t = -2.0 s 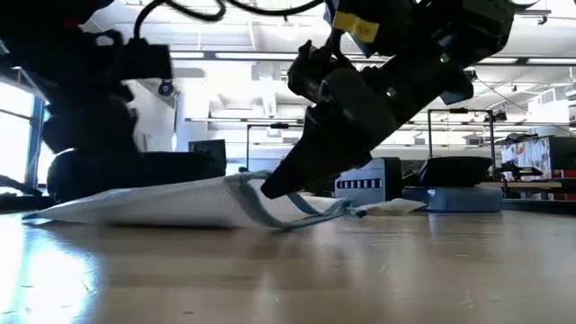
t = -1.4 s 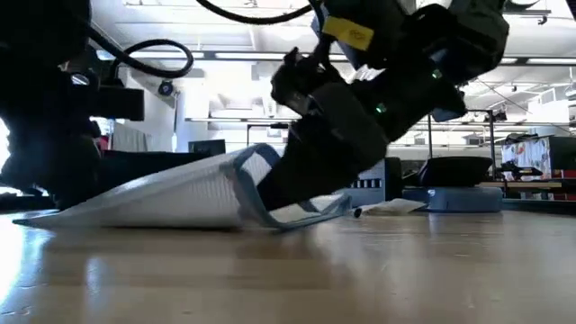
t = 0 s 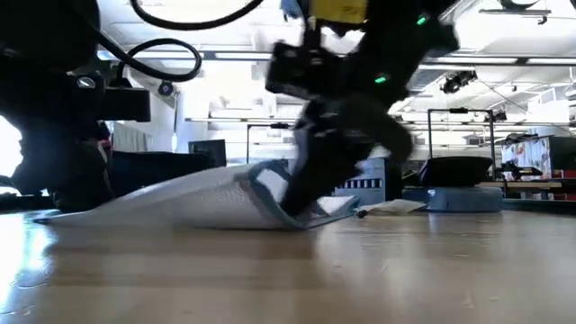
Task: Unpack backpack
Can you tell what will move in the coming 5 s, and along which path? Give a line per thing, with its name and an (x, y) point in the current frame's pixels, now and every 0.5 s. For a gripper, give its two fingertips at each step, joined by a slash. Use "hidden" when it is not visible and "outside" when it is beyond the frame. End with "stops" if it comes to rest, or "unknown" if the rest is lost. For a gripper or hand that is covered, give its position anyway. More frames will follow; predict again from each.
white mesh pouch with blue zipper: (209, 199) (209, 202) (209, 204) (209, 204) (209, 204) (209, 204) (209, 204) (209, 204) (213, 203) (226, 196) (235, 188)
purple pen: hidden hidden (385, 89) (372, 159) (360, 203) (360, 203) (360, 203) hidden (360, 203) (360, 203) hidden
left gripper: (72, 212)/(92, 210) (71, 212)/(92, 210) (70, 212)/(92, 210) (83, 210)/(103, 207) (101, 207)/(117, 202) (101, 207)/(118, 202) (132, 197)/(157, 193) (136, 200)/(153, 196) (119, 210)/(136, 206) (120, 212)/(138, 209) (108, 209)/(125, 208)
right gripper: (275, 212)/(285, 219) (339, 150)/(349, 156) (404, 88)/(412, 94) (391, 153)/(400, 159) (373, 177)/(394, 180) (363, 195)/(375, 200) (326, 206)/(333, 214) (323, 218)/(330, 225) (297, 209)/(306, 220) (268, 191)/(277, 202) (259, 186)/(269, 197)

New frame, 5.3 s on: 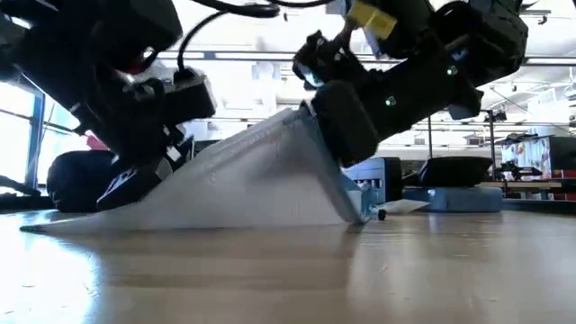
white mesh pouch with blue zipper: (239, 183) (220, 188) (252, 181) (254, 180) (256, 174) (262, 175) (254, 174) (220, 184) (201, 190) (184, 194) (181, 198)
left gripper: (97, 207)/(113, 207) (63, 210)/(81, 209) (90, 209)/(108, 207) (88, 207)/(104, 210) (79, 212)/(95, 211) (82, 211)/(99, 210) (120, 198)/(136, 198) (168, 187)/(182, 185) (175, 192)/(188, 190) (184, 193)/(198, 191) (171, 199)/(191, 195)
right gripper: (256, 184)/(267, 196) (252, 176)/(263, 187) (236, 198)/(248, 212) (248, 196)/(265, 209) (275, 162)/(292, 180) (290, 135)/(308, 154) (273, 130)/(289, 151) (248, 157)/(261, 172) (247, 182)/(260, 194) (225, 198)/(239, 212) (284, 177)/(295, 190)

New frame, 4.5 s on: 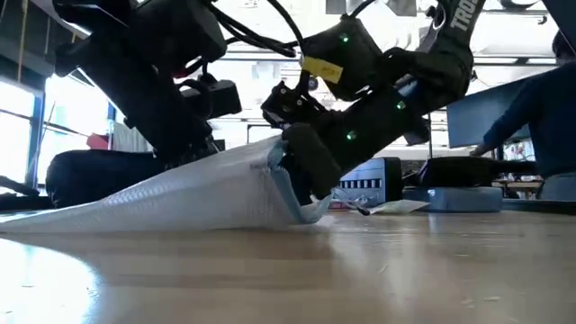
white mesh pouch with blue zipper: (184, 194) (181, 198) (179, 202) (176, 206) (176, 206) (176, 206) (176, 206) (170, 198) (164, 196) (157, 201) (159, 204)
pink eraser: hidden hidden hidden (400, 131) (366, 172) (383, 193) hidden hidden (385, 193) stops
left gripper: (184, 193)/(198, 191) (171, 199)/(191, 195) (157, 204)/(183, 199) (144, 209)/(176, 202) (144, 209)/(176, 202) (144, 209)/(176, 202) (144, 209)/(176, 202) (124, 203)/(150, 200) (119, 202)/(143, 199) (123, 207)/(150, 205) (100, 216)/(126, 213)
right gripper: (225, 198)/(239, 212) (284, 177)/(295, 190) (343, 156)/(351, 168) (402, 135)/(408, 146) (363, 171)/(369, 183) (356, 161)/(369, 158) (347, 194)/(357, 207) (279, 194)/(288, 204) (243, 196)/(251, 206) (254, 203)/(265, 215) (262, 200)/(276, 215)

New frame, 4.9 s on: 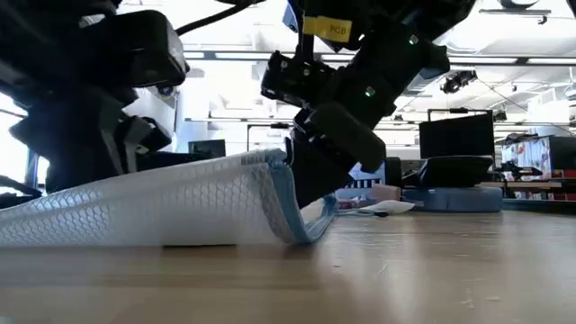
white mesh pouch with blue zipper: (157, 203) (166, 204) (176, 205) (164, 201) (159, 196) (161, 198) (169, 204) (174, 208) (165, 210) (216, 219) (226, 230)
small grey-white block: hidden hidden hidden hidden hidden hidden hidden hidden hidden (416, 151) (356, 132)
left gripper: (95, 216)/(121, 213) (122, 215)/(146, 212) (148, 214)/(171, 212) (152, 214)/(174, 212) (147, 214)/(169, 212) (147, 215)/(168, 212) (155, 216)/(173, 214) (162, 218)/(177, 215) (162, 218)/(177, 215) (165, 220)/(178, 217) (166, 224)/(180, 222)
right gripper: (261, 207)/(275, 221) (265, 173)/(284, 193) (268, 140)/(292, 166) (255, 173)/(278, 221) (241, 165)/(262, 193) (255, 149)/(280, 180) (281, 151)/(307, 177) (298, 159)/(324, 182) (282, 188)/(305, 218) (383, 165)/(413, 180) (361, 137)/(374, 146)

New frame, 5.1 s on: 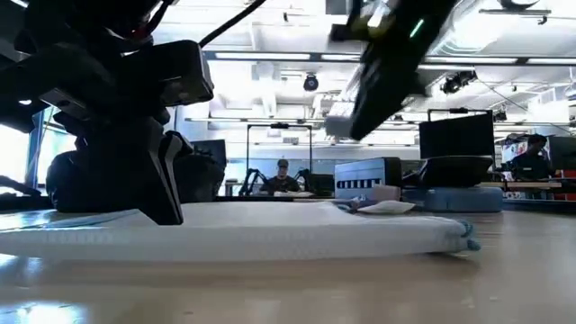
white mesh pouch with blue zipper: (225, 232) (225, 232) (225, 232) (225, 232) (225, 232) (225, 232) (225, 232) (225, 232) (217, 232) (195, 227) (179, 223)
small grey-white block: (341, 127) (313, 167) (314, 181) (315, 192) (315, 192) (315, 192) (315, 192) (292, 195) (276, 198) stops
black desk calculator: (455, 172) (455, 172) (455, 172) (455, 172) (455, 172) (455, 172) (454, 170) (441, 127) (459, 122) (479, 172) (452, 193)
grey and black slotted box: (368, 180) (368, 180) (368, 180) (368, 180) (368, 180) (368, 180) (368, 180) (351, 186) (340, 191) stops
left gripper: (167, 225)/(181, 223) (171, 225)/(184, 222) (172, 225)/(185, 222) (173, 225)/(186, 222) (174, 225)/(186, 222) (176, 225)/(189, 220) (179, 225)/(191, 220) (182, 224)/(194, 218) (163, 224)/(176, 220) (168, 214)/(182, 211) (183, 206)/(201, 203)
right gripper: (349, 131)/(357, 140) (310, 175)/(320, 175) (305, 177)/(324, 175) (319, 142)/(333, 142) (383, 117)/(395, 120) (446, 164)/(469, 166) (442, 168)/(464, 172) (442, 103)/(464, 112) (481, 89)/(501, 101) (519, 144)/(537, 157) (508, 159)/(523, 177)

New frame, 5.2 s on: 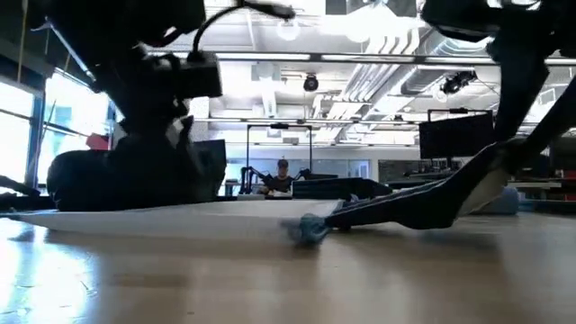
white mesh pouch with blue zipper: (176, 222) (169, 222) (167, 222) (167, 222) (167, 222) (167, 218) (167, 210) (157, 198) (162, 207) (162, 207) (159, 190)
black desk calculator: (432, 192) (381, 161) (427, 132) (481, 105) (497, 92) (496, 81) (484, 66) (472, 65) (419, 153) (441, 169) (413, 168)
left gripper: (184, 205)/(203, 202) (189, 205)/(209, 199) (194, 93)/(222, 100) (256, 31)/(276, 34) (310, 124)/(330, 119) (262, 190)/(281, 186) (165, 206)/(176, 204) (129, 176)/(138, 176) (170, 144)/(179, 142) (123, 212)/(132, 211) (150, 173)/(158, 171)
right gripper: (495, 151)/(508, 173) (424, 111)/(436, 133) (472, 78)/(484, 106) (544, 46)/(557, 77) outside outside outside outside (495, 95)/(495, 140) (544, 90)/(540, 157) (495, 105)/(491, 159)

